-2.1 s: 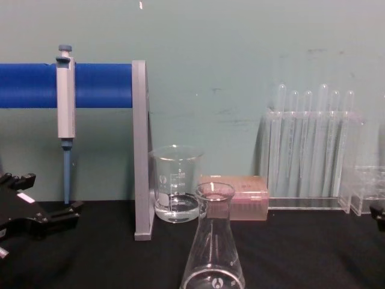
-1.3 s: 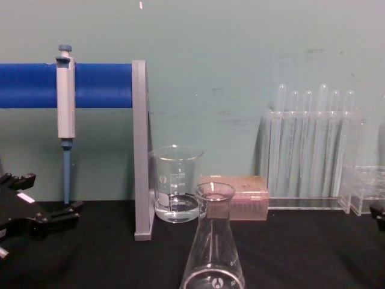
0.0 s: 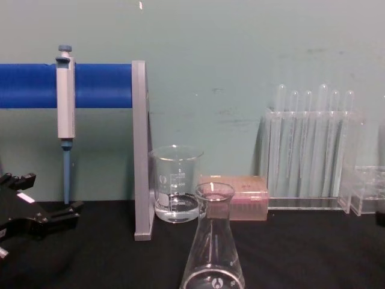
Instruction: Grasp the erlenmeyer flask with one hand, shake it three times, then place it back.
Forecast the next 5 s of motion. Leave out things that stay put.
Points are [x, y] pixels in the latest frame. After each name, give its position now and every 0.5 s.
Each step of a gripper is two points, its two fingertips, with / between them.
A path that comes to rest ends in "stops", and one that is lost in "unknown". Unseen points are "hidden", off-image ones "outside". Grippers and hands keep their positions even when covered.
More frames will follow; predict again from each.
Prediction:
robot's right gripper: [381, 214]/outside [339, 216]/[373, 186] [285, 221]/[314, 191] [251, 225]/[279, 197] [220, 225]/[248, 199] [203, 225]/[230, 199] [196, 223]/[223, 197] [192, 224]/[218, 198] stops

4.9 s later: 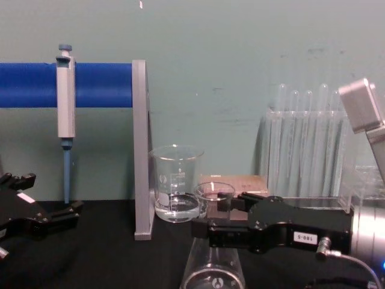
glass erlenmeyer flask: [214, 246] [214, 245] [214, 244] [212, 244] [221, 217] [258, 163] [253, 164] [248, 165] [206, 172] [205, 172] [287, 160]
robot's right gripper: [192, 223]/[219, 197] [196, 218]/[213, 201] [199, 215]/[212, 204] [197, 214]/[210, 202] [211, 168]/[226, 161] [249, 115]/[268, 111] [272, 113]/[293, 110] [241, 116]/[261, 112] [174, 124]/[193, 117] [187, 122]/[207, 114] [277, 110]/[298, 106]

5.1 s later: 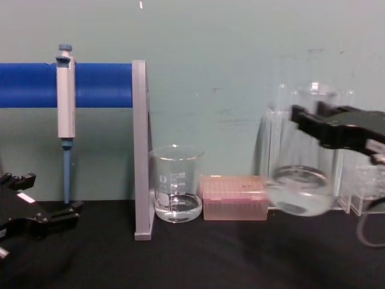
glass erlenmeyer flask: [304, 158] [360, 164] [280, 163] [214, 163] [216, 159] [277, 158] [354, 160] [304, 158] [227, 163] [213, 172] [214, 190]
robot's right gripper: [293, 110]/[314, 106] [355, 117]/[379, 114] [272, 117]/[293, 112] [196, 114]/[216, 108] [195, 112]/[215, 106] [282, 103]/[303, 99] [374, 110]/outside [306, 110]/[328, 105] [212, 114]/[232, 108] [199, 120]/[219, 113] [199, 137]/[218, 129]

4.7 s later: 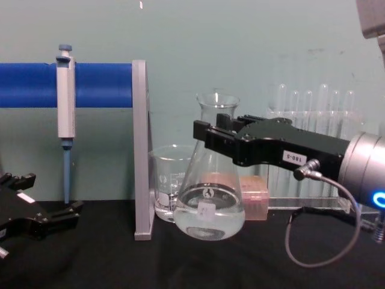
glass erlenmeyer flask: [211, 176] [215, 199] [218, 221] [218, 236] [222, 244] [223, 247] stops
robot's right gripper: [199, 125]/[218, 118] [201, 145]/[219, 137] [204, 178]/[221, 168] [201, 199]/[217, 188] [205, 214]/[220, 202] [206, 221]/[221, 209] [207, 223]/[221, 211] [207, 223]/[221, 211] [203, 228]/[224, 210] [198, 233]/[231, 206] [199, 233]/[231, 206]

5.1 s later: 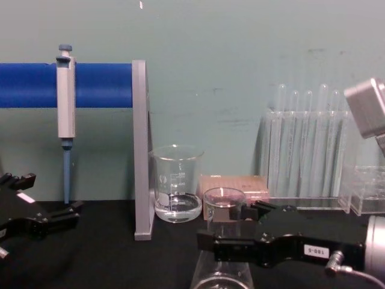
robot's right gripper: [200, 235]/[232, 207] [213, 244]/[244, 214] [261, 264]/[288, 232] [298, 208]/[335, 182] [310, 166]/[357, 144] [314, 199]/[361, 181] [317, 229]/[365, 212] [316, 227]/[363, 210] stops

